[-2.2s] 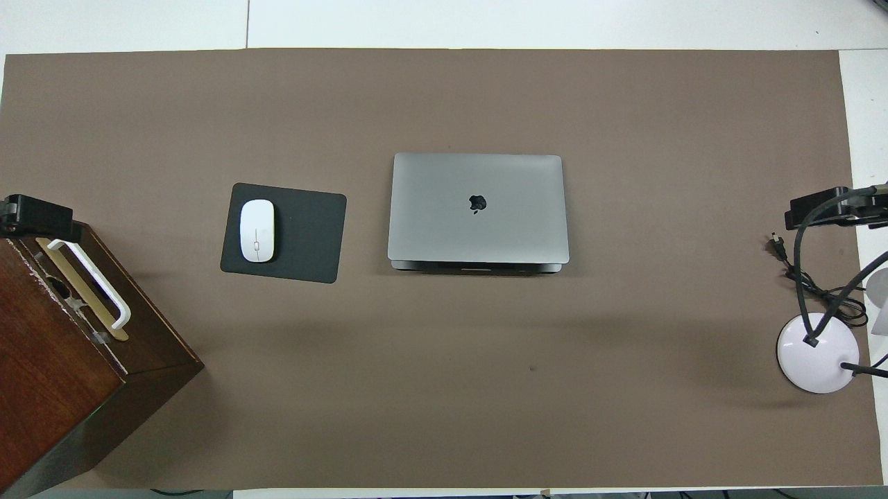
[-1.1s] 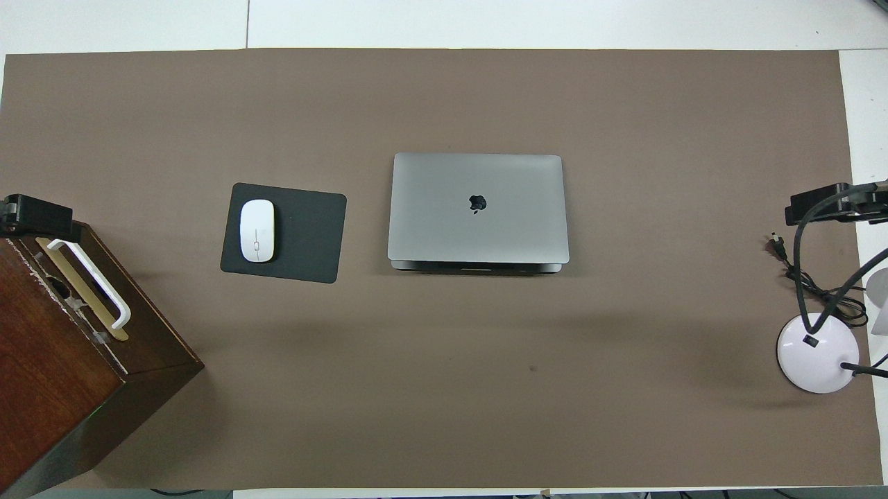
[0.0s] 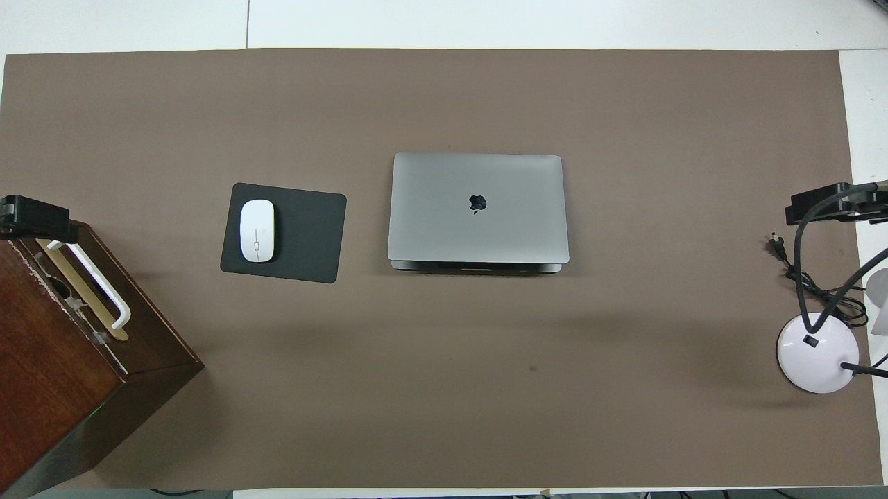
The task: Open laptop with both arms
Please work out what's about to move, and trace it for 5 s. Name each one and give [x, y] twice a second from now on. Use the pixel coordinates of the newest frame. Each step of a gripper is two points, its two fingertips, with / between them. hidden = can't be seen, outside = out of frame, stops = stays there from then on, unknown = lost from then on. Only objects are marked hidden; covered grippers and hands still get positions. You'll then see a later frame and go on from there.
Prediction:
robot's left gripper: [69, 233]/outside [47, 241]/[34, 243] [70, 225]/[69, 225] [155, 228]/[155, 228] [231, 261]/[230, 260] [281, 279]/[281, 279] [328, 286]/[327, 286] [368, 285]/[368, 284] [381, 285]/[380, 285] [382, 282]/[382, 282] [387, 275]/[386, 274]
robot's right gripper: [871, 214]/[793, 215] [855, 211]/[780, 208] [809, 220]/[738, 202] [757, 230]/[689, 201] [693, 228]/[638, 180] [562, 186]/[520, 131] [482, 170]/[448, 117] [438, 167]/[411, 110] [426, 164]/[409, 111] [411, 180]/[401, 130] [422, 190]/[417, 143]

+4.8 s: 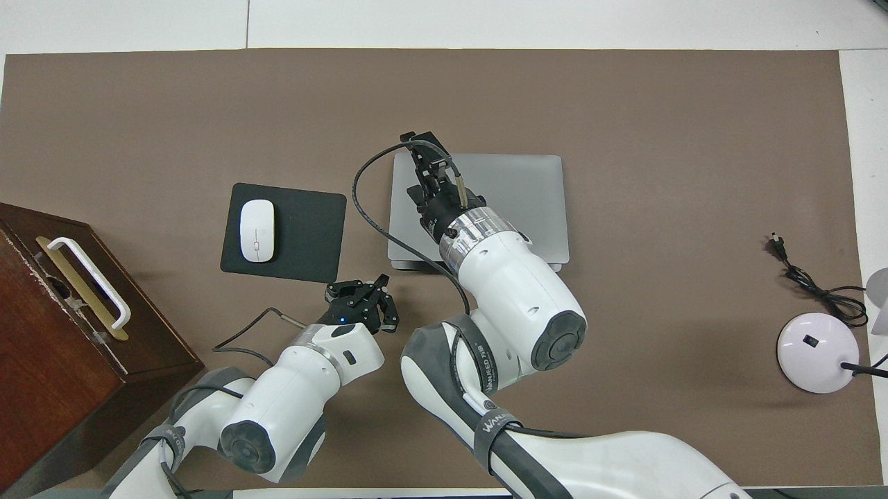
robot's left gripper: [385, 277]/[384, 277] [390, 269]/[389, 269] [392, 261]/[392, 261] [390, 252]/[390, 252] [393, 247]/[393, 247] stops
robot's right gripper: [412, 185]/[406, 137] [436, 207]/[431, 161] [457, 234]/[452, 190] [464, 248]/[462, 204] [468, 259]/[468, 215] [473, 266]/[474, 221] [469, 274]/[469, 230] [472, 277]/[472, 234] stops

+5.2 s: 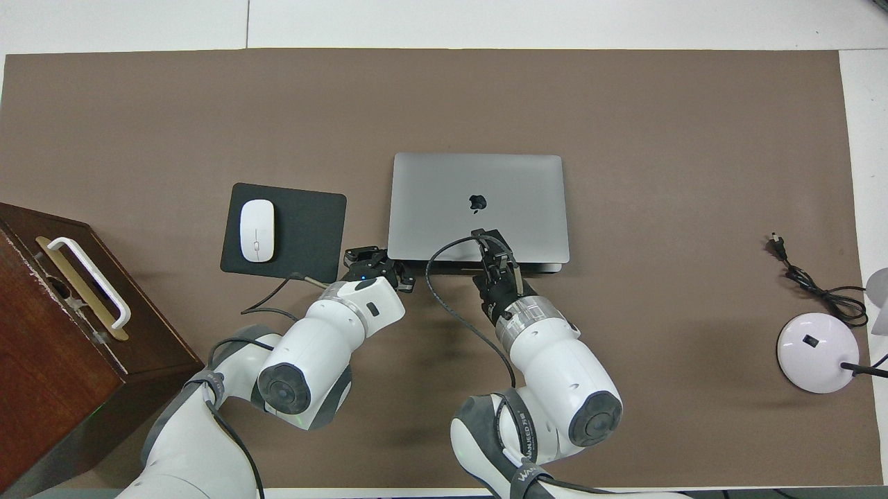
silver laptop: [479, 212] [479, 212] [479, 212] [479, 212] [479, 212] [479, 211] [479, 211] [479, 208] [479, 200] [480, 193] [480, 189]
robot's right gripper: [478, 274]/[476, 233] [474, 264]/[473, 222] [473, 252]/[471, 209] [472, 239]/[469, 194] [477, 220]/[473, 170] [495, 190]/[490, 134] [516, 165]/[509, 105] [517, 150]/[509, 90] [527, 136]/[519, 75] [534, 125]/[526, 65] [538, 119]/[530, 58]

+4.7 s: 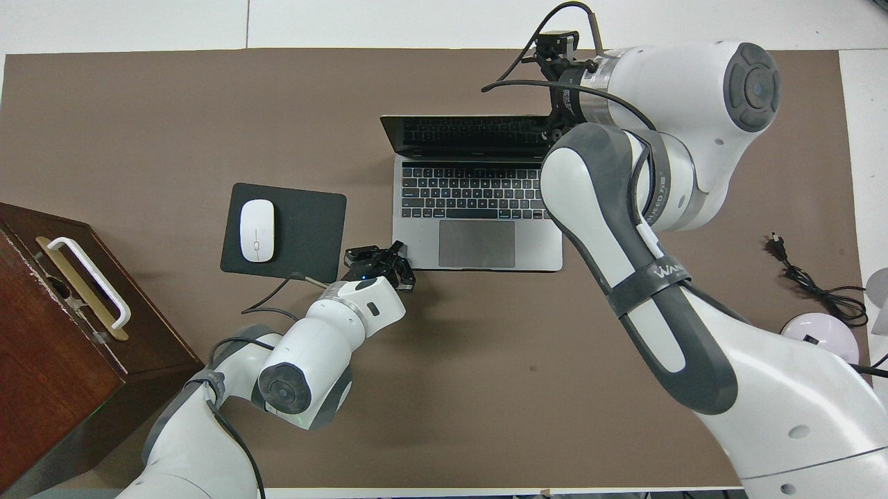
robot's left gripper: [400, 244]/[399, 244] [400, 244]/[399, 244] [400, 244]/[399, 244] [400, 244]/[399, 244] [403, 238]/[403, 238] [402, 233]/[402, 233] [375, 229]/[374, 229] [290, 215]/[289, 215] [166, 217]/[165, 217] [72, 238]/[59, 238] [53, 243]/outside
robot's right gripper: [535, 123]/[527, 62] [539, 118]/[530, 58] [545, 125]/[534, 64] [610, 140]/[583, 74] [801, 147]/[725, 116] outside/[816, 131] outside/[823, 145] outside/[823, 168] outside/[842, 183] outside/[830, 186] outside/[833, 186]

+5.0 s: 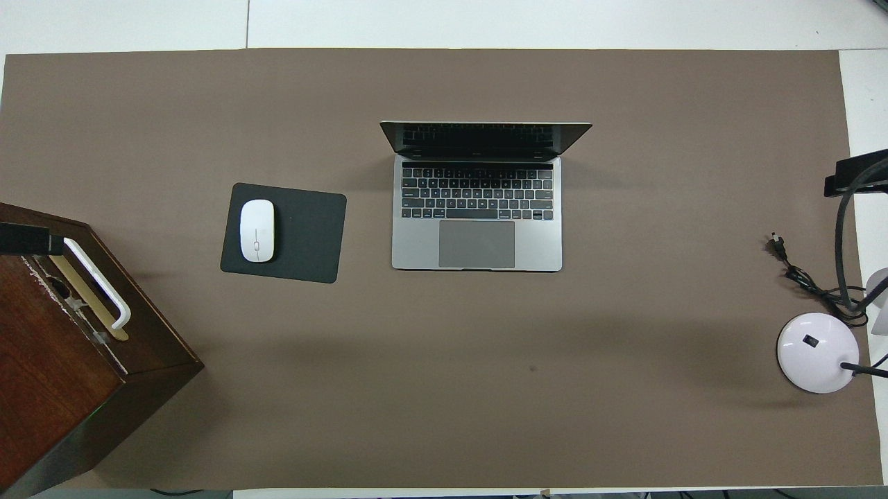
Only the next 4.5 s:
robot's left gripper: [53, 243]/outside [70, 244]/outside [95, 239]/[21, 245] [92, 237]/[18, 243] [89, 231]/[14, 237] stops

